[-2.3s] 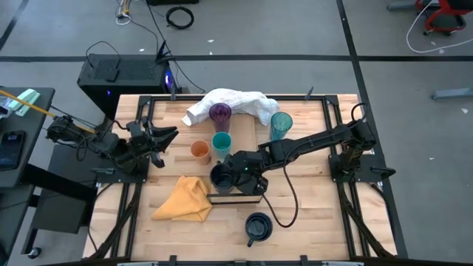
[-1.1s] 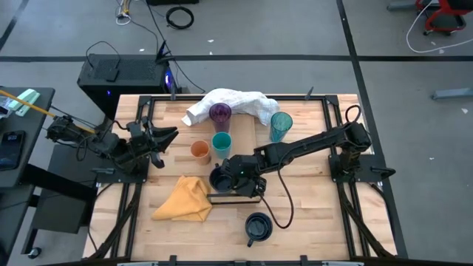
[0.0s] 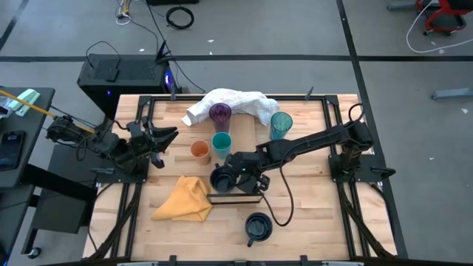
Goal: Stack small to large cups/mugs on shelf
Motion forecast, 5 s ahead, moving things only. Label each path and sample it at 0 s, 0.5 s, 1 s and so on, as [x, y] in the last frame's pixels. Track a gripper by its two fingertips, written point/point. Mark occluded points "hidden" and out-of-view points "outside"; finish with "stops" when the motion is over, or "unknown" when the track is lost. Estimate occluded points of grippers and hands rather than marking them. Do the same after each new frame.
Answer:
robot's left gripper: [177, 128]/[178, 131] [177, 127]/[178, 131] [177, 127]/[178, 131] [176, 127]/[177, 130] [178, 130]/[179, 134] [185, 141]/[186, 145] [180, 150]/[180, 154] [177, 152]/[177, 156] [177, 153]/[177, 157] [177, 153]/[177, 157] [176, 147]/[176, 151]
robot's right gripper: [239, 183]/[233, 179] [241, 178]/[235, 174] [250, 165]/[245, 160] [265, 146]/[264, 140] [283, 142]/[282, 137] [286, 137]/[286, 133] [289, 120]/[291, 117] [288, 122]/[289, 119] [298, 117]/[299, 116] [302, 119]/[303, 117] [295, 141]/[295, 139]

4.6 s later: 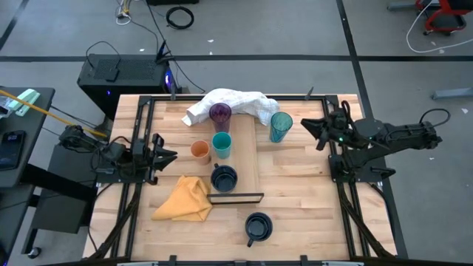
dark blue mug: [259, 228] [259, 228] [259, 228] [259, 228] [259, 228] [259, 228] [259, 228] [259, 228] [259, 228] [259, 228] [271, 236]
robot's right gripper: [300, 122]/[302, 120] [294, 145]/[294, 143] [284, 193]/[284, 190] [276, 225]/[276, 220] [272, 224]/[273, 214] [274, 220]/[277, 212] [271, 222]/[275, 215] [267, 221]/[271, 214] [265, 222]/[269, 215] [264, 223]/[267, 217] [272, 227]/[273, 226]

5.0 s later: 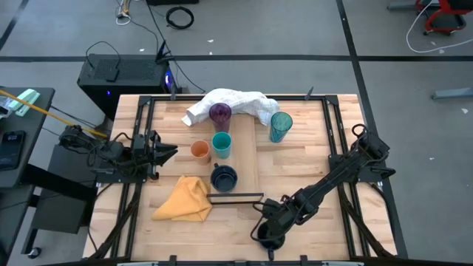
dark blue mug: [271, 236] [288, 219] [284, 195] [279, 172] [270, 165] [266, 168] [263, 169] [259, 173] [257, 175] [254, 175] [252, 177]
robot's right gripper: [272, 227]/[273, 226] [292, 208]/[292, 207] [303, 173]/[304, 173] [286, 159]/[286, 158] [274, 153]/[275, 153] [270, 160]/[271, 159] [268, 160]/[269, 159] [264, 167]/[264, 166] [262, 169]/[263, 168] [257, 169]/[257, 168] [256, 171]/[257, 171]

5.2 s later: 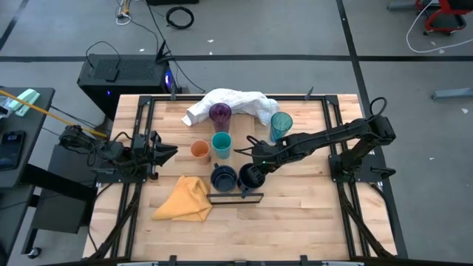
robot's right gripper: [256, 171]/[257, 170] [256, 170]/[256, 170] [257, 167]/[257, 167] [263, 164]/[263, 163] [256, 168]/[257, 168] [254, 170]/[255, 170] stops

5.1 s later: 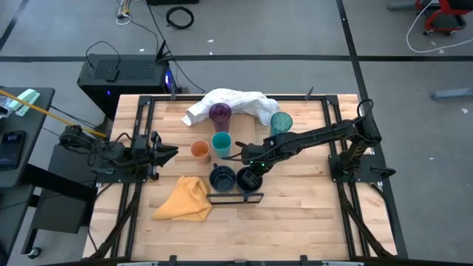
robot's left gripper: [178, 148]/[178, 151] [178, 148]/[178, 151] [178, 148]/[178, 151] [178, 148]/[178, 151] [178, 148]/[178, 151] [178, 148]/[178, 151] [178, 148]/[178, 151] [178, 147]/[177, 151] [176, 145]/[176, 149] [174, 143]/[174, 147] [176, 136]/[177, 139]
robot's right gripper: [252, 174]/[253, 173] [251, 175]/[253, 173] [252, 176]/[254, 173] [250, 176]/[253, 173] [250, 176]/[252, 173] [250, 173]/[253, 169] [248, 169]/[251, 165] [242, 154]/[245, 148] [213, 132]/[215, 127] [197, 129]/[198, 124] [222, 123]/[221, 117]

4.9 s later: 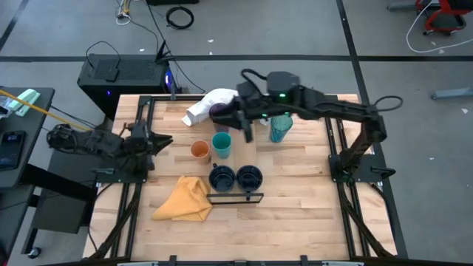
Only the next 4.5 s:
robot's left gripper: [173, 137]/[174, 140] [194, 134]/[196, 140] [193, 127]/[197, 135] [196, 135]/[200, 143] [196, 136]/[200, 144] [195, 138]/[200, 144] [196, 139]/[200, 145] [197, 142]/[201, 148] [198, 142]/[199, 144] [198, 149]/[198, 149]
robot's right gripper: [213, 120]/[212, 115] [251, 133]/[251, 126] [260, 148]/[260, 140] stops

